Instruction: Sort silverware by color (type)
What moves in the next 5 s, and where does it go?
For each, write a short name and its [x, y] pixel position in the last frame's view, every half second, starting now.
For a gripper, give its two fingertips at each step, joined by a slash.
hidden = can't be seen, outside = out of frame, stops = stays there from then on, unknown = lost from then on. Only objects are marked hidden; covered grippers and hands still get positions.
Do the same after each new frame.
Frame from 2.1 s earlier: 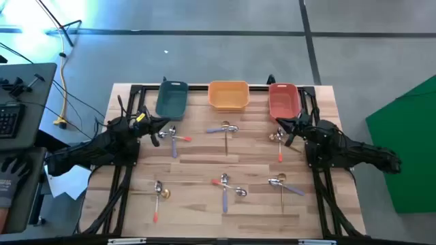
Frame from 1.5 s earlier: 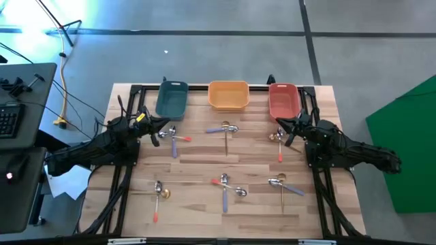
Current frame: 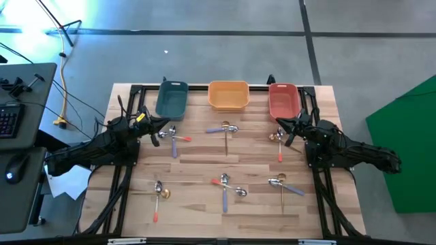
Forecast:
gold spoon: [282, 142] [282, 142] [282, 142] [282, 142] [282, 142] [282, 142] [281, 142] [275, 135] [251, 114] [228, 93] [227, 97]
robot's right gripper: [276, 119]/[276, 119] [277, 118]/[277, 118] [280, 113]/[280, 113] [277, 115]/[277, 115] [271, 129]/[273, 125] [274, 142]/[276, 137] [276, 142]/[278, 138] [273, 137]/[273, 137] [231, 95]/[231, 95] [225, 93]/[225, 93] [226, 96]/[226, 94]

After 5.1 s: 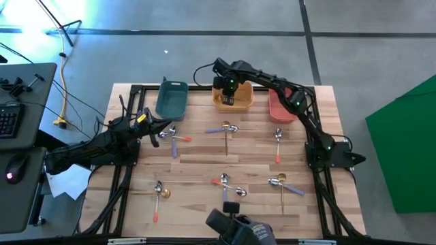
red-handled spoon: [174, 137] [174, 137] [174, 137] [174, 137] [174, 137] [174, 137] [174, 139] [176, 128] [176, 98] [175, 99] [174, 102]
robot's left gripper: [171, 121]/[171, 121] [173, 125]/[173, 125] [176, 126]/[176, 126] [190, 124]/[190, 124] [186, 139]/[186, 141] [181, 135]/[181, 140] [179, 138]/[179, 139] [183, 129]/[183, 129] [180, 93]/[180, 93] [177, 95]/[178, 95] [177, 96]/[179, 97]
robot's right gripper: [226, 95]/[226, 93] [220, 91]/[220, 91] [233, 98]/[233, 98] [242, 99]/[242, 99] [243, 98]/[243, 98] [242, 101]/[242, 101] [239, 108]/[239, 108] [238, 110]/[238, 109] [240, 104]/[240, 104] [244, 95]/[244, 95] [244, 96]/[244, 96]

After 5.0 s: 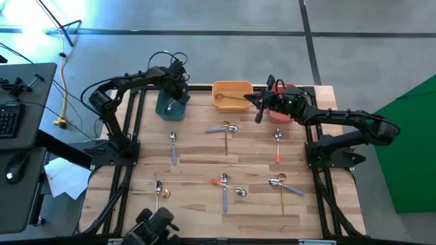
robot's left gripper: [177, 96]/[179, 97] [179, 90]/[183, 94] [188, 103]/[190, 107] [190, 116]/[192, 120] [193, 118]/[194, 123] [194, 121]/[195, 125] stops
robot's right gripper: [244, 96]/[244, 96] [242, 101]/[242, 101] [238, 118]/[238, 115] [235, 133]/[236, 124] [230, 131]/[232, 122] [232, 132]/[233, 127] [234, 134]/[235, 129] [231, 133]/[231, 131] [232, 134]/[234, 129] [232, 135]/[233, 131] [231, 132]/[231, 132]

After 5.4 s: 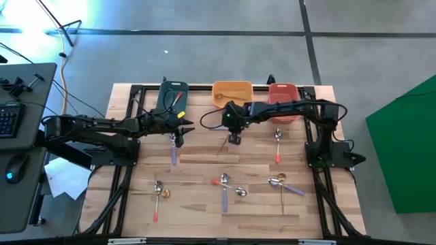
blue-handled spoon: [225, 129] [244, 119] [263, 109] [281, 99] [281, 105] stops
robot's left gripper: [194, 124]/[195, 128] [194, 124]/[195, 128] [193, 121]/[194, 125] [192, 120]/[194, 125] [192, 121]/[193, 126] [194, 119]/[195, 123] [195, 115]/[197, 119] [196, 108]/[198, 113] [212, 112]/[213, 117] [213, 137]/[213, 145] [213, 160]/[211, 168]
robot's right gripper: [229, 130]/[229, 130] [260, 106]/[260, 106] [285, 104]/[285, 104] [282, 105]/[282, 105] [278, 106]/[278, 106] [279, 105]/[283, 104] [265, 92]/[265, 92] [248, 110]/[248, 110] [247, 111]/[247, 111] [245, 110]/[245, 110] [241, 127]/[241, 127]

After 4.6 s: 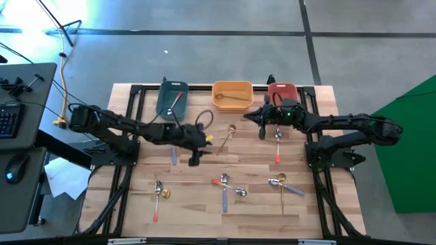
red-handled spoon: [230, 187] [230, 187] [230, 187] [230, 186] [225, 174] [207, 141] [179, 110] [174, 102] [175, 102] [177, 104] [178, 104]
robot's left gripper: [213, 145]/[212, 153] [214, 166]/[212, 175] [219, 177]/[217, 187] [219, 179]/[218, 185] [215, 179]/[215, 181] [203, 152]/[203, 154] [170, 115]/[171, 116] [168, 103]/[169, 104] [169, 106]/[170, 106] [170, 101]/[174, 104] [190, 94]/[191, 96]
robot's right gripper: [244, 116]/[244, 116] [241, 134]/[241, 134] [242, 145]/[242, 145] [243, 147]/[243, 147] [243, 147]/[243, 147] [242, 139]/[242, 139] [241, 130]/[241, 130] [242, 128]/[242, 128] [242, 128]/[242, 128] [242, 123]/[242, 123] [248, 123]/[248, 123]

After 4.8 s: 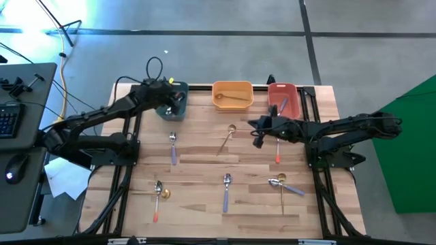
blue-handled spoon: [286, 186] [286, 186] [286, 186] [286, 186] [286, 186] [286, 186] [286, 186] [285, 186] [280, 174] [277, 140] [283, 105]
robot's left gripper: [177, 93]/[181, 96] [201, 102]/[201, 103] [206, 123]/[206, 123] [192, 145]/[192, 145] [185, 153]/[185, 153] [189, 163]/[189, 163] [194, 173]/[194, 173] [201, 176]/[201, 176] [201, 175]/[201, 175] [206, 163]/[206, 163] [208, 154]/[208, 154]
robot's right gripper: [248, 122]/[248, 122] [246, 125]/[246, 125] [243, 128]/[243, 127] [243, 130]/[243, 129] [256, 157]/[257, 153] [284, 187]/[287, 183] [288, 188]/[291, 183] [288, 187]/[288, 186] [287, 187]/[287, 185] [275, 134]/[276, 133] [282, 106]/[283, 105]

